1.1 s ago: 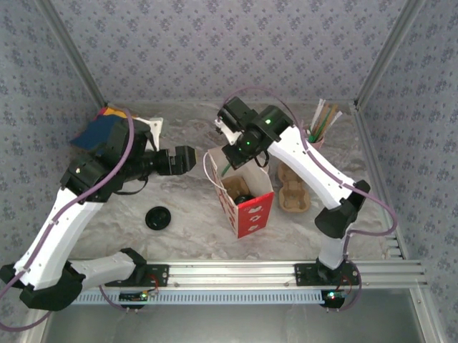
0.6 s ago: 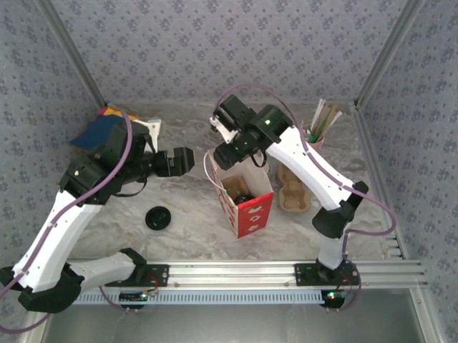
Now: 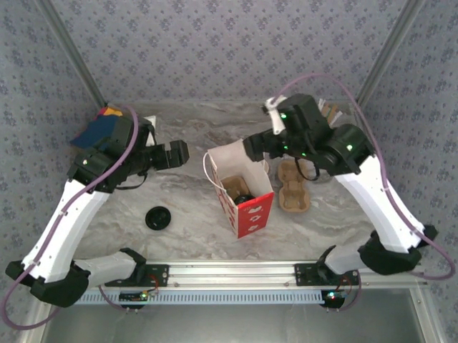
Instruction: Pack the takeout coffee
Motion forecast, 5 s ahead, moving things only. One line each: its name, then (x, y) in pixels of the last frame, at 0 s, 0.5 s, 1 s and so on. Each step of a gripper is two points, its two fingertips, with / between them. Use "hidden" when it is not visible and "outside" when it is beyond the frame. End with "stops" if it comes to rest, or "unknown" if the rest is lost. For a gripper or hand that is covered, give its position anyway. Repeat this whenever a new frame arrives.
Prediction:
blue napkin: (104, 136) (104, 136) (104, 136) (104, 136) (105, 136) (105, 136) (105, 136) (131, 123) (164, 107) (214, 109) (249, 125)
robot's left gripper: (155, 157)/(183, 152) (148, 155)/(176, 147) (126, 154)/(149, 144) (115, 142)/(132, 136) (109, 135)/(123, 128) (111, 142)/(120, 138) (115, 138)/(115, 138) (106, 122)/(106, 122) (150, 108)/(150, 108) (212, 114)/(212, 114) (250, 136)/(250, 136)
robot's right gripper: (250, 143)/(280, 131) (283, 142)/(312, 144) (278, 141)/(305, 143) (270, 142)/(296, 144) (269, 145)/(296, 148) (271, 145)/(298, 149) (271, 145)/(298, 149) (270, 145)/(297, 148) (273, 149)/(299, 151) (279, 158)/(305, 160) (282, 162)/(308, 164)

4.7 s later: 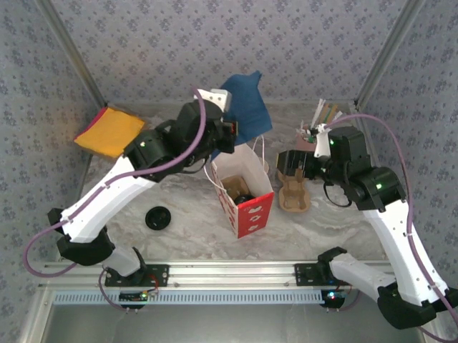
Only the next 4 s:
blue napkin: (238, 114) (255, 132) (251, 146) (244, 164) (239, 177) stops
robot's left gripper: (232, 124)/(232, 125) (249, 145)/(249, 145) (242, 159)/(242, 159) (232, 160)/(247, 158) (199, 146)/(229, 140) (121, 162)/(150, 149) (111, 191)/(136, 181) (122, 170)/(146, 164) (126, 169)/(150, 165)
robot's right gripper: (280, 159)/(307, 161) (282, 164)/(309, 165) (283, 165)/(309, 167) (282, 166)/(309, 168) (285, 167)/(312, 170) (311, 168)/(339, 177) (321, 169)/(347, 177) (318, 164)/(343, 170) (313, 164)/(337, 168)

